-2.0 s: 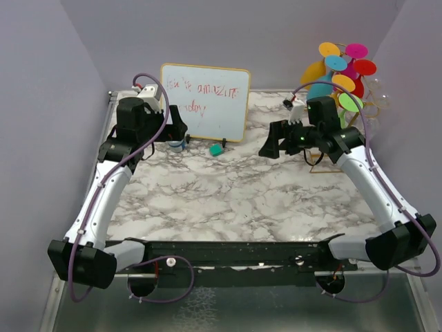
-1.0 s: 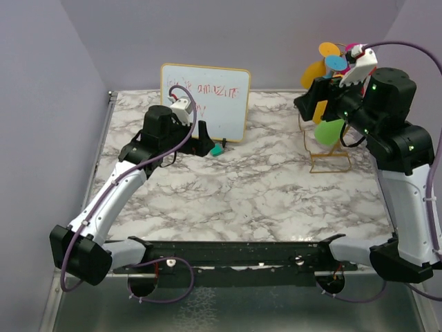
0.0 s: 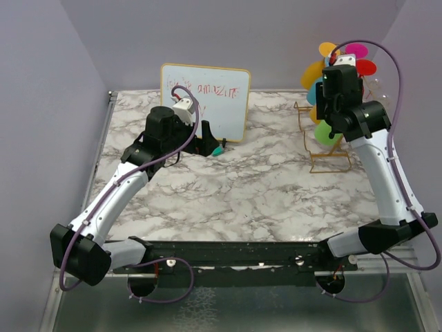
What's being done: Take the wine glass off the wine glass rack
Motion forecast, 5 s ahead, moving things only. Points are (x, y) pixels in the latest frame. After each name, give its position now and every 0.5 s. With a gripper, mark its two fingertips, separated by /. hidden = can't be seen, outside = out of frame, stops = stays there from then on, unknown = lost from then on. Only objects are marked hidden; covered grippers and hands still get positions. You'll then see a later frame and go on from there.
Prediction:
green wine glass: (336, 122) (336, 122) (336, 122) (336, 122) (335, 122) (334, 122) (334, 122) (334, 123) (334, 123) (329, 120) (327, 119)
robot's right gripper: (329, 108)/(351, 107) (332, 99)/(355, 96) (333, 106)/(352, 103) (338, 99)/(357, 96) (342, 97)/(354, 95) (343, 98)/(349, 97) (344, 99)/(348, 99) (343, 102)/(347, 101) (344, 106)/(348, 105) (346, 104)/(349, 103) (342, 104)/(344, 103)

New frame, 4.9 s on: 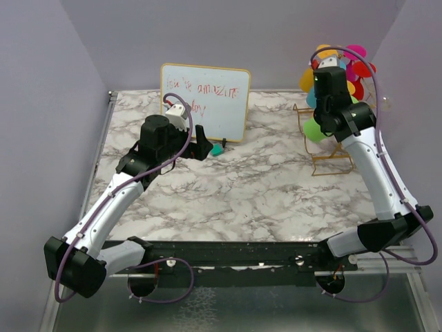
green wine glass: (328, 120) (322, 119) (310, 119) (293, 122) (263, 129) (239, 139) (228, 140) (223, 143) (218, 150) stops
robot's left gripper: (191, 140)/(213, 145) (191, 141)/(212, 146) (191, 140)/(213, 145) (187, 139)/(210, 142) (179, 141)/(202, 141) (190, 141)/(210, 144) (199, 146)/(215, 149) (192, 149)/(210, 151) (196, 144)/(211, 149) (207, 150)/(213, 153) (211, 152)/(211, 152)
robot's right gripper: (345, 104)/(347, 104) (339, 103)/(340, 102) (331, 103)/(332, 103) (313, 107)/(314, 107) (284, 114)/(285, 113) (264, 129)/(264, 129) (254, 134)/(255, 133) (250, 137)/(251, 137) (244, 147)/(245, 147) stops

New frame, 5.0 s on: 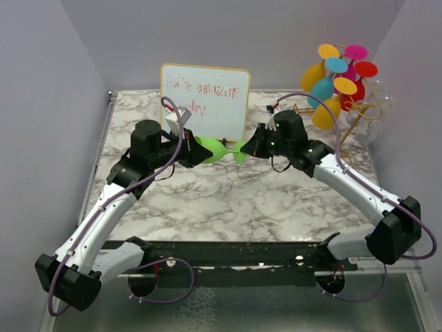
green wine glass: (215, 150) (211, 147) (201, 150) (191, 154) (180, 158) (180, 157) (180, 154) stops
robot's left gripper: (211, 152)/(211, 152) (210, 150)/(210, 150) (205, 150)/(205, 150) (195, 156)/(195, 156) (189, 157)/(189, 157) (190, 155)/(190, 155) (190, 150)/(190, 150) (188, 153)/(188, 153) (180, 150)/(190, 153) (173, 132)/(197, 138) (195, 126)/(217, 132)
robot's right gripper: (242, 149)/(243, 149) (239, 149)/(244, 150) (238, 146)/(252, 148) (240, 131)/(257, 131) (238, 132)/(259, 131) (247, 122)/(271, 118) (255, 119)/(281, 114) (261, 116)/(288, 111) (266, 114)/(294, 110) (279, 101)/(310, 97) (315, 80)/(349, 79)

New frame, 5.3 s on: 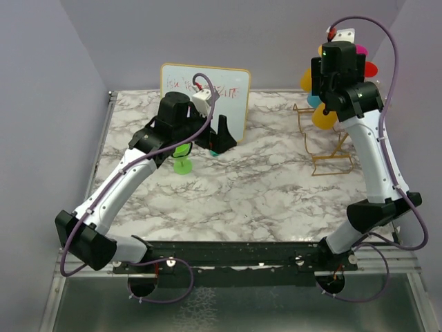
orange wine glass: (331, 104) (331, 104) (331, 105) (331, 106) (329, 104) (323, 100) (320, 97) (318, 96) (317, 95) (314, 94) (311, 93)
robot's right gripper: (326, 83)/(354, 82) (331, 88)/(351, 87) (331, 89)/(343, 87) (333, 86)/(342, 84) (336, 85)/(343, 84) (341, 83)/(344, 82) (345, 83)/(347, 83) (342, 82)/(343, 81) (341, 82)/(342, 82) (337, 77)/(338, 77) (335, 77)/(336, 77)

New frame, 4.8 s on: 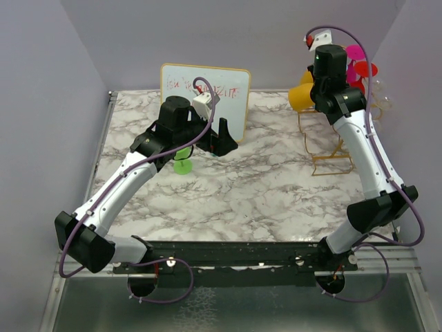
orange wine glass: (312, 93) (308, 93) (296, 95) (280, 101) (262, 120) (246, 137) (240, 141) (238, 142) (236, 144) (233, 142) (233, 137)
robot's left gripper: (219, 136)/(238, 145) (218, 135)/(237, 144) (216, 133)/(236, 141) (214, 132)/(234, 138) (217, 131)/(236, 136) (224, 137)/(239, 142) (231, 141)/(240, 144) (232, 146)/(236, 147) (234, 147)/(235, 147) (234, 147)/(234, 147) (229, 141)/(237, 145)
robot's right gripper: (337, 77)/(338, 77) (332, 78)/(333, 77) (322, 79)/(323, 78) (307, 88)/(308, 88) (282, 120)/(283, 120) (273, 131)/(274, 131) (266, 136)/(267, 137) (265, 138)/(265, 138) (262, 141)/(264, 141) (259, 146)/(263, 148) (256, 150)/(257, 150)

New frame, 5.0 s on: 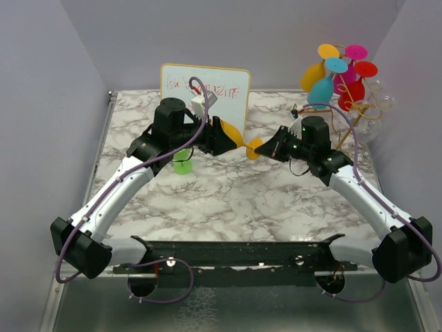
orange wine glass: (233, 137) (232, 139) (231, 141) (226, 143) (218, 149) (205, 153) (203, 154) (200, 154) (199, 152) stops
robot's left gripper: (229, 141)/(237, 145) (227, 142)/(233, 145) (228, 145)/(230, 146) (228, 147)/(228, 147) (222, 151)/(222, 151) (214, 152)/(214, 152) (214, 153)/(214, 153) (210, 154)/(210, 154) (209, 152)/(209, 152) (211, 150)/(211, 150) (211, 147)/(213, 148)
robot's right gripper: (256, 150)/(257, 150) (254, 154)/(254, 154) (252, 156)/(253, 156) (250, 154)/(254, 158) (255, 148)/(263, 152) (272, 135)/(282, 140) stops

